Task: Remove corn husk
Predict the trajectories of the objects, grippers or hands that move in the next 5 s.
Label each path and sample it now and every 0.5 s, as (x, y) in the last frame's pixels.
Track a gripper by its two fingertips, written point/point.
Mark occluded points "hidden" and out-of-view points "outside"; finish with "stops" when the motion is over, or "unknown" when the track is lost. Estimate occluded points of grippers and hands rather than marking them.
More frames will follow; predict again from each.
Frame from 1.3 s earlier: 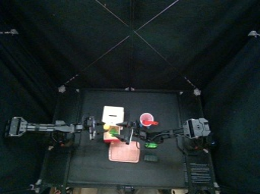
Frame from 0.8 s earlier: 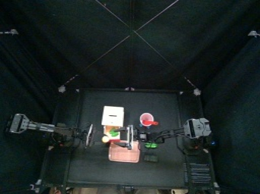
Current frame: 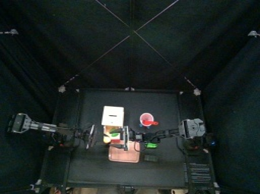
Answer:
robot's right gripper: (112, 144)/(112, 134) (112, 144)/(111, 134) (111, 145)/(111, 134) (111, 142)/(111, 137) (112, 141)/(112, 137) (112, 144)/(112, 135) (111, 145)/(110, 135) (110, 146)/(109, 136) (109, 147)/(108, 137) (109, 147)/(108, 139) (111, 146)/(110, 139)

